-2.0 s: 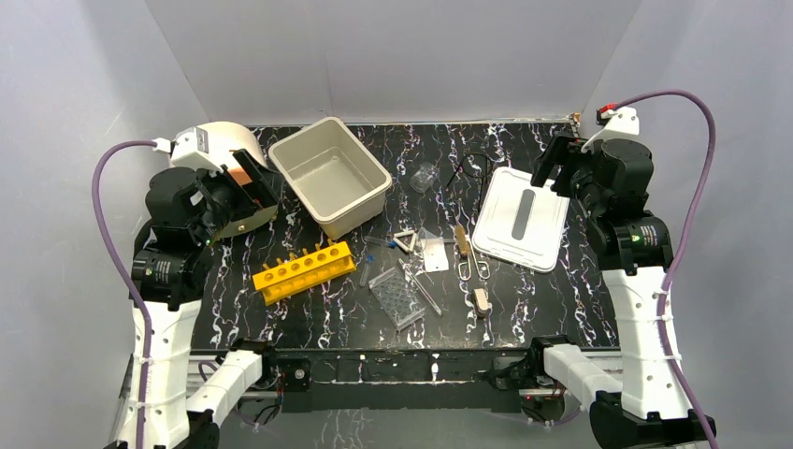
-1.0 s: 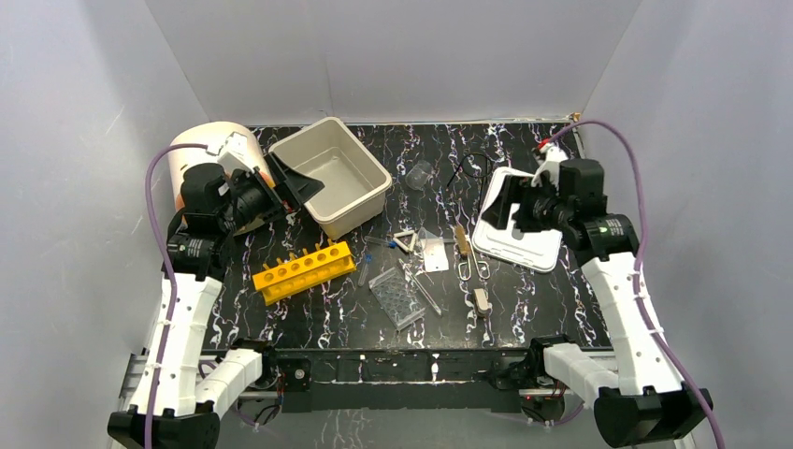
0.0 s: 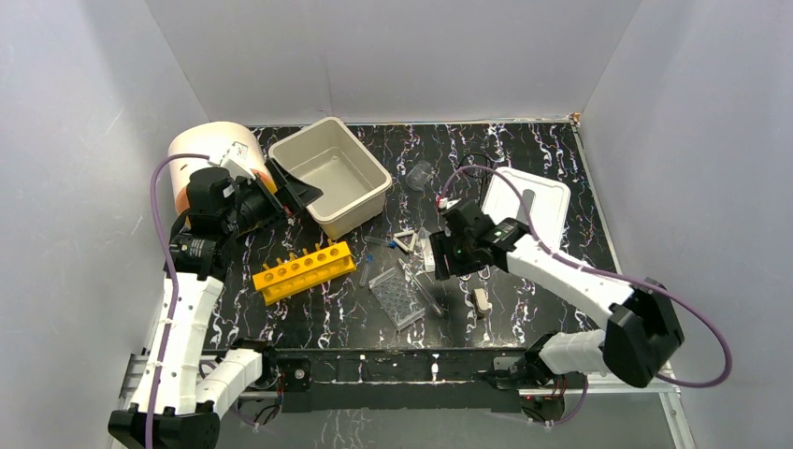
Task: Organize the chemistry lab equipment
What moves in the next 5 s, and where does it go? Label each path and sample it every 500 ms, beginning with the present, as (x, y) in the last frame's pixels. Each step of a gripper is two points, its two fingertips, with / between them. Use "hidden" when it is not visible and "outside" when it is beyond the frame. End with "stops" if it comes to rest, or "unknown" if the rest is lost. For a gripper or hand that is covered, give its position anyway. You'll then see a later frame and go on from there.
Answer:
clear glass test tube: (424, 291) (424, 291) (424, 291) (428, 292) (433, 291) (421, 278) (394, 254) (388, 252) (385, 252) (369, 245) (328, 229)
robot's left gripper: (296, 209)/(320, 190) (294, 221)/(319, 201) (291, 229)/(318, 208) (291, 230)/(317, 209) (294, 234)/(320, 212) (339, 237)/(366, 219) (372, 243)/(391, 229) (377, 250)/(386, 242) (378, 252)/(383, 248) (361, 239)/(366, 236) (315, 210)/(323, 209)
robot's right gripper: (437, 276)/(456, 271) (419, 281)/(437, 274) (416, 283)/(427, 278) (421, 285)/(426, 282) (425, 279)/(430, 276) (407, 269)/(412, 266) (392, 268)/(396, 265) (390, 269)/(393, 265) (390, 270)/(393, 266) (385, 269)/(402, 253) (388, 262)/(407, 248)

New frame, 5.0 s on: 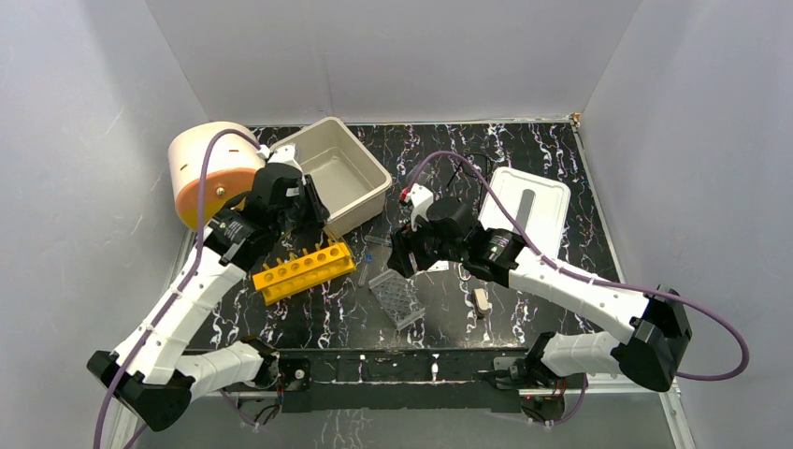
yellow test tube rack: (304, 272) (304, 272) (305, 272) (304, 273) (297, 272) (288, 271) (280, 271) stops
clear glass test tube: (327, 228) (319, 232) (321, 238) (322, 243) (319, 242) (312, 240) (302, 237) (296, 233) stops
robot's left gripper: (320, 214)/(327, 212) (309, 210)/(317, 210) (315, 217)/(323, 217) (319, 231)/(326, 231) (312, 234)/(319, 234) (297, 234)/(305, 234) (278, 234)/(308, 231) (267, 244)/(290, 233) (274, 292)/(280, 287) (279, 280)/(284, 275) (280, 270)/(285, 263)
robot's right gripper: (388, 263)/(407, 248) (392, 260)/(411, 247) (394, 260)/(414, 247) (396, 259)/(416, 247) (395, 256)/(415, 245) (398, 256)/(419, 245) (397, 256)/(418, 246) (393, 257)/(412, 248) (376, 258)/(395, 254) (371, 255)/(391, 253) (373, 250)/(393, 247)

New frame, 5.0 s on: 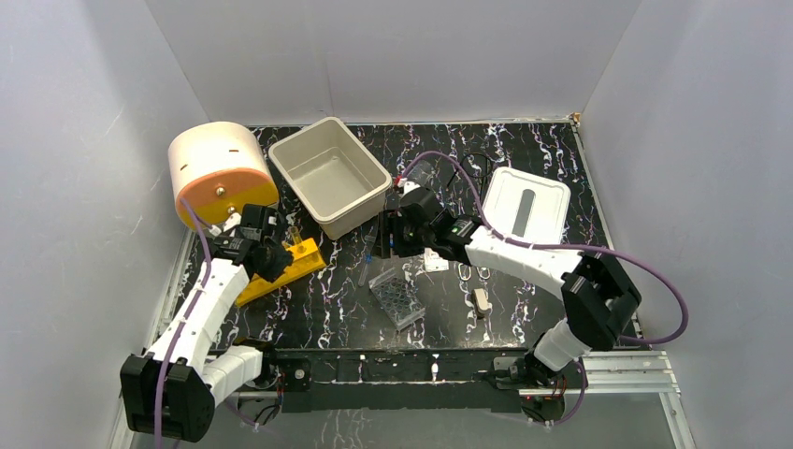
yellow test tube rack: (279, 270) (274, 266) (270, 262) stops
clear glass test tube: (295, 233) (292, 228) (288, 223) (286, 221) (286, 220) (286, 220) (286, 220) (286, 220) (286, 221) hidden hidden
blue-capped tube: (365, 270) (365, 270) (365, 270) (365, 270) (365, 270) (365, 270) (364, 270) (363, 272) (367, 268) (383, 232) (391, 217)
robot's left gripper: (281, 271)/(286, 264) (276, 267)/(282, 259) (263, 266)/(271, 258) (256, 258)/(269, 245) (259, 231)/(291, 213) (259, 220)/(295, 204) (254, 224)/(290, 206) (254, 227)/(292, 210) (282, 223)/(315, 213) (321, 215)/(346, 205) (370, 227)/(389, 216)
robot's right gripper: (372, 251)/(392, 249) (376, 241)/(396, 239) (381, 243)/(402, 241) (387, 249)/(409, 247) (384, 260)/(406, 255) (371, 261)/(386, 261) (362, 264)/(378, 264) (363, 263)/(369, 263) (368, 255)/(372, 255) (386, 220)/(389, 221) (393, 197)/(396, 199)

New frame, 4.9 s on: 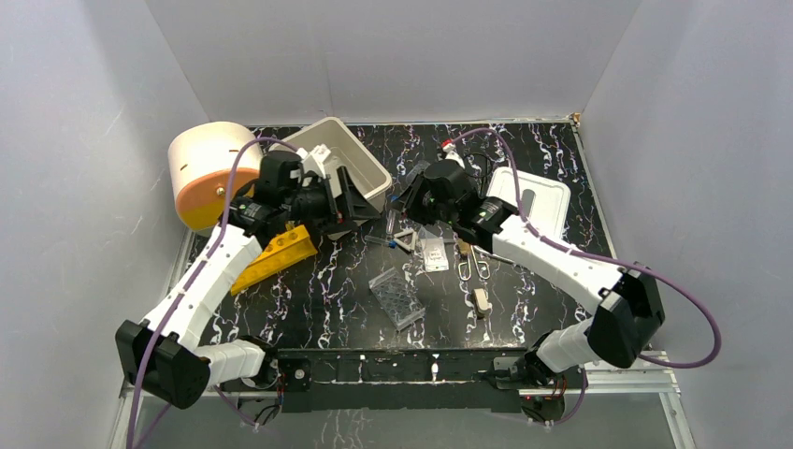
blue-capped tube: (392, 218) (390, 210) (390, 218) (391, 219) (393, 225) (391, 230) (389, 232) (389, 235) (411, 227) (405, 244) hidden
robot's left gripper: (357, 225)/(378, 214) (381, 226)/(393, 218) (390, 230)/(393, 228) (393, 232)/(395, 231) (388, 237)/(391, 237) (384, 246)/(387, 246) (382, 249)/(385, 249) (382, 246)/(385, 247) (372, 244)/(391, 246) (341, 218)/(369, 211) (304, 170)/(334, 154)
robot's right gripper: (392, 205)/(395, 207) (391, 201)/(394, 203) (391, 210)/(395, 213) (390, 209)/(397, 217) (395, 212)/(408, 224) (392, 223)/(400, 229) (389, 223)/(393, 226) (389, 225)/(392, 228) (391, 225)/(393, 226) (407, 213)/(410, 213) (392, 246)/(396, 243)

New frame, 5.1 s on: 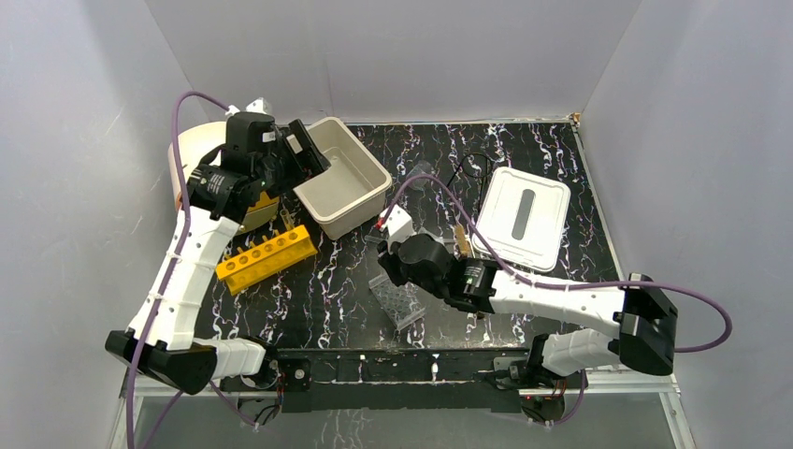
robot's right gripper: (380, 258)/(384, 255) (375, 263)/(379, 260) (372, 270)/(376, 267) (370, 273)/(373, 270) (370, 277)/(374, 274) (369, 280)/(373, 276) (369, 286)/(384, 272) (350, 273)/(366, 260) (360, 272)/(368, 266) (363, 272)/(368, 268) (366, 275)/(370, 271)

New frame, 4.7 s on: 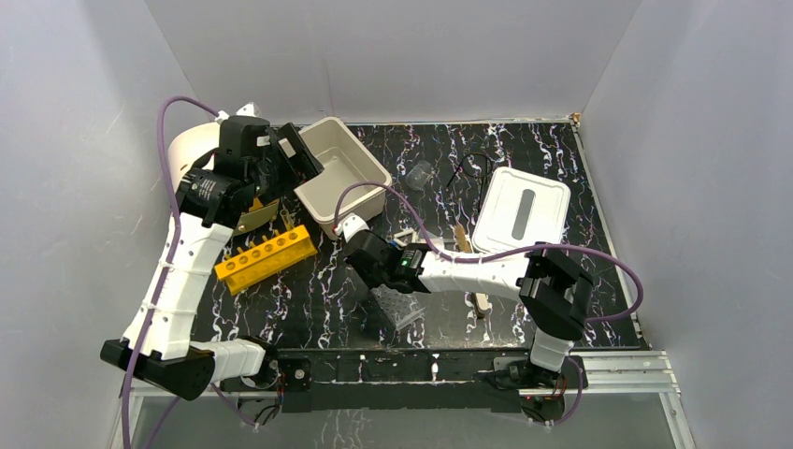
robot's right gripper: (364, 272)/(368, 269) (368, 278)/(372, 274) (361, 279)/(374, 266) (360, 272)/(366, 266) (363, 273)/(366, 270) (365, 280)/(369, 276) (372, 282)/(374, 278) (365, 278)/(368, 275) (367, 285)/(371, 279) (371, 285)/(373, 281) (368, 292)/(377, 277)

